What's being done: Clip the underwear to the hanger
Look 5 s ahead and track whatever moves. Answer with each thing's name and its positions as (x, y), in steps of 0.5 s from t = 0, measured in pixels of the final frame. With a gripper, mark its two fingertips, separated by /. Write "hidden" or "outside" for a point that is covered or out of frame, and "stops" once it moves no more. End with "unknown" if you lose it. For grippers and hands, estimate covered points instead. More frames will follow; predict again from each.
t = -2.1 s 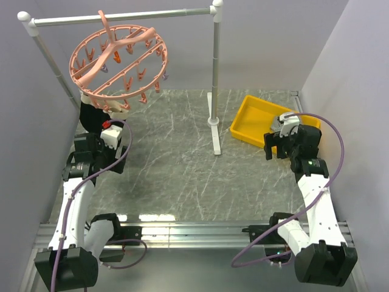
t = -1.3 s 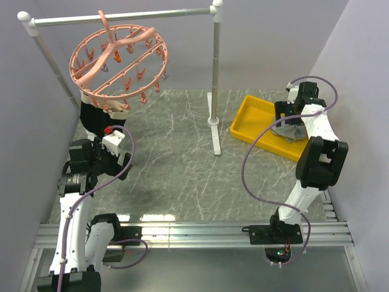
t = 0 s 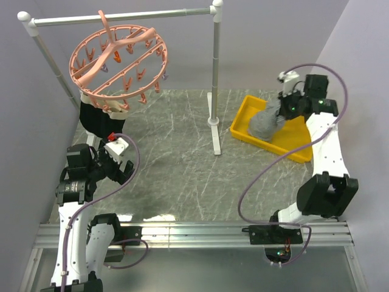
grey striped underwear: (266, 122) (237, 143) (224, 178) (223, 176) (223, 176) (223, 176) (224, 176) (224, 176) (223, 176) (220, 177) (218, 177)
robot's left gripper: (120, 155)/(135, 169) (123, 156)/(137, 172) (132, 162)/(142, 180) (162, 165)/(168, 184) (199, 158)/(203, 176) (203, 156)/(209, 174) (211, 168)/(213, 185) (232, 184)/(233, 197) (218, 186)/(218, 186) (203, 186)/(203, 186) (201, 184)/(203, 193)
robot's right gripper: (280, 112)/(280, 112) (236, 153)/(236, 153) (221, 185)/(226, 170) (244, 169)/(253, 160) (251, 164)/(260, 160) (246, 161)/(252, 159) (246, 155)/(246, 155) (246, 162)/(246, 162) (247, 159)/(247, 159) (249, 162)/(249, 162) (250, 165)/(250, 165)

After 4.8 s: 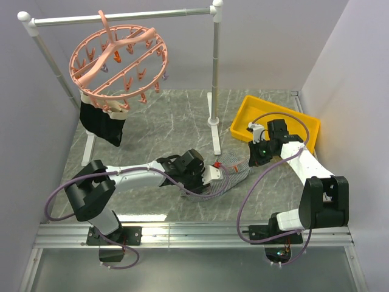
grey striped underwear: (218, 177) (218, 177) (218, 178) (218, 178) (217, 178) (217, 171) (226, 145) (215, 178) (213, 189) stops
robot's left gripper: (200, 187)/(201, 191) (205, 183)/(206, 196) (205, 179)/(208, 192) (209, 184)/(211, 197) (210, 188)/(211, 191) (197, 155)/(197, 155) (185, 135)/(185, 135) (176, 170)/(176, 170) (175, 169)/(175, 169) (171, 167)/(173, 169) (168, 161)/(173, 170)
robot's right gripper: (250, 164)/(250, 164) (250, 165)/(250, 165) (250, 165)/(250, 165) (250, 165)/(250, 165) (250, 165)/(250, 165) (252, 157)/(252, 157) (265, 128)/(265, 128) (263, 161)/(263, 161) (245, 158)/(245, 158) (241, 158)/(243, 157) (238, 152)/(244, 149)

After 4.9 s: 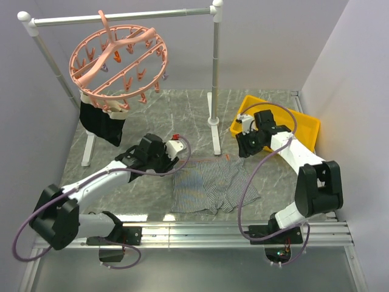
robot's left gripper: (168, 162)/(172, 168) (169, 147)/(175, 161) (118, 111)/(134, 118) (98, 122)/(110, 125) (97, 126)/(111, 127) (97, 125)/(111, 126) (101, 118)/(114, 122) (102, 115)/(116, 121) (102, 115)/(116, 120) (103, 114)/(117, 119) (115, 107)/(128, 112)
robot's right gripper: (239, 156)/(246, 153) (235, 141)/(243, 135) (220, 119)/(228, 110) (174, 118)/(180, 106) (129, 126)/(133, 114) (123, 116)/(130, 106) (124, 118)/(130, 107) (123, 118)/(129, 106) (124, 114)/(126, 110) (127, 116)/(127, 115) (129, 116)/(130, 112)

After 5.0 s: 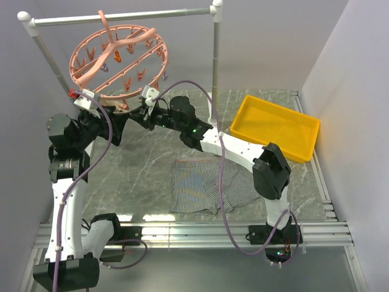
pink round clip hanger: (119, 62) (119, 62) (119, 62) (119, 64) (118, 62) (117, 61) (117, 62) (116, 62) (116, 62) (118, 62) (108, 63)
robot's left gripper: (115, 107)/(128, 113) (112, 105)/(123, 108) (114, 104)/(118, 104) (116, 105)/(117, 105) (120, 111)/(120, 111) (120, 112)/(122, 112) (122, 109)/(124, 110) (130, 109)/(131, 109) (131, 108)/(131, 108) (119, 105)/(126, 106) (121, 107)/(130, 108)
robot's right gripper: (129, 116)/(130, 112) (131, 120)/(134, 112) (131, 121)/(134, 112) (125, 113)/(129, 103) (124, 115)/(128, 104) (123, 116)/(128, 105) (123, 116)/(128, 106) (122, 118)/(125, 110) (123, 114)/(126, 109) (125, 113)/(126, 110) (126, 115)/(126, 112)

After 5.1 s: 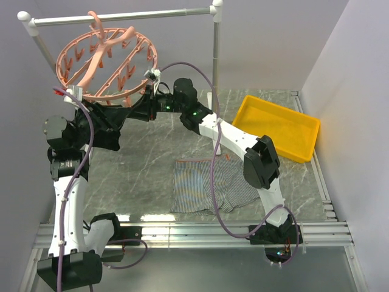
pink round clip hanger: (106, 63) (113, 58) (111, 64) (110, 60) (112, 59) (111, 59) (112, 59) (114, 61) (116, 61) (120, 59) (120, 60)
black underwear with cream waistband: (101, 123) (106, 116) (97, 125) (99, 117) (98, 118) (98, 118) (98, 120) (99, 119) (101, 119) (106, 117) (102, 119)
robot's left gripper: (121, 106)/(130, 108) (116, 105)/(123, 105) (113, 107)/(123, 106) (113, 105)/(116, 104) (116, 102)/(116, 102) (115, 105)/(119, 104) (115, 106)/(119, 104) (118, 106)/(118, 106) (121, 105)/(121, 105) (121, 102)/(121, 102) (119, 99)/(119, 99)
robot's right gripper: (126, 115)/(126, 113) (129, 112)/(131, 110) (122, 116)/(125, 113) (124, 115)/(127, 112) (125, 115)/(127, 112) (126, 113)/(129, 110) (128, 111)/(130, 108) (128, 114)/(130, 111) (128, 124)/(135, 111) (130, 113)/(134, 103) (124, 115)/(128, 105)

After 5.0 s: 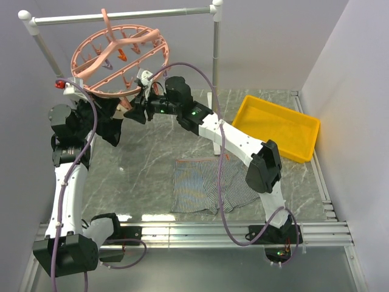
pink round clip hanger: (120, 60) (116, 60) (113, 59) (109, 59) (108, 58) (111, 57) stops
robot's left gripper: (119, 99)/(119, 99) (116, 100)/(121, 100) (113, 100)/(123, 97) (119, 98)/(127, 95) (119, 98)/(125, 95) stops
robot's right gripper: (124, 115)/(128, 105) (124, 110)/(126, 107) (123, 107)/(125, 104) (122, 107)/(123, 104) (123, 108)/(124, 105) (123, 107)/(125, 104) (136, 128)/(142, 116) (177, 156)/(182, 144) (192, 162)/(200, 151) (191, 169)/(198, 156) (193, 163)/(193, 163)

